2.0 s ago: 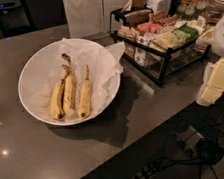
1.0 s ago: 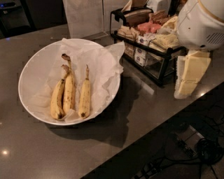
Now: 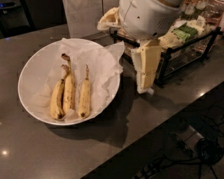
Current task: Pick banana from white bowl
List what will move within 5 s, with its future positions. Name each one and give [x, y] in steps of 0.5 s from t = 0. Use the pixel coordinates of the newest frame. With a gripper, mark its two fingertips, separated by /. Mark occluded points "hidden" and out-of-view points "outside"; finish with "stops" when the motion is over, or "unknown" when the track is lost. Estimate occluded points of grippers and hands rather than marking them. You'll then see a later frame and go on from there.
small yellow banana: [85, 96] [85, 96] [85, 96] [85, 96] [85, 96] [85, 96] [85, 96] [86, 96] [86, 94] [85, 90] [82, 85]
robot gripper with cream fingers: [143, 92]/[99, 28] [118, 95]/[70, 37] [98, 101]/[47, 49] [91, 106]/[45, 61] [83, 106]/[47, 70] [74, 102]/[50, 78] [64, 99]/[57, 91] [73, 113]/[59, 100] [81, 120]/[64, 104] [78, 106]/[60, 89] [73, 88]/[57, 73]

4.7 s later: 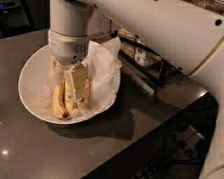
small yellow banana: [84, 89] [82, 85] [85, 85] [88, 87] [89, 88] stops
robot gripper with cream fingers: [77, 101]/[59, 84] [75, 89]/[58, 74] [86, 99]/[71, 84] [101, 111]/[89, 95] [119, 116]/[109, 98] [107, 90]/[98, 72] [90, 64]/[79, 46] [87, 68]/[74, 53] [87, 84]/[74, 70] [87, 89]/[73, 77] [87, 90]/[69, 73]

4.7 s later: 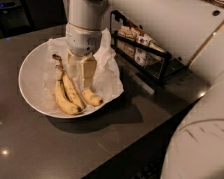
robot gripper with cream fingers: [86, 89]/[72, 77] [88, 90]/[68, 71] [87, 90]/[65, 71] [85, 90]/[62, 74] [83, 90]/[58, 76] [78, 88]/[58, 77] [77, 87]/[59, 76] [84, 90]/[65, 79] [91, 93]/[70, 81] [92, 93]/[69, 81] [93, 92]/[68, 81]

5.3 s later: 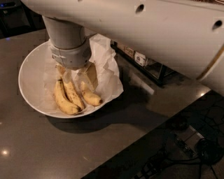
robot gripper with cream fingers: [93, 91]/[67, 82] [94, 91]/[72, 84] [97, 91]/[76, 86] [101, 89]/[76, 86] [100, 89]/[75, 87] [98, 91]/[75, 88] [99, 94]/[74, 90] [99, 94]/[76, 90] [100, 95]/[78, 91] [101, 97]/[80, 92] [100, 99]/[80, 93]

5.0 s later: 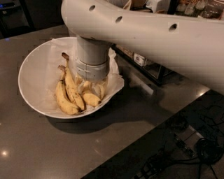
small yellow banana: [89, 89] [90, 89] [90, 89] [90, 90] [91, 90] [95, 88] [98, 86] [93, 82] [89, 78] [88, 79] [86, 80]
robot gripper with cream fingers: [100, 99]/[80, 93] [101, 99]/[81, 93] [101, 99]/[81, 93] [99, 99]/[81, 92] [98, 99]/[83, 90] [102, 96]/[89, 85] [104, 92]/[93, 81] [93, 80]/[94, 82] [83, 69]/[95, 83] [82, 69]/[95, 84] [80, 70]/[93, 83]

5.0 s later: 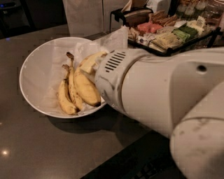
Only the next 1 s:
small yellow banana: [86, 80] [99, 79] [113, 80]
robot gripper with cream fingers: [80, 70]/[93, 83] [99, 69]/[107, 82] [117, 69]/[120, 84]

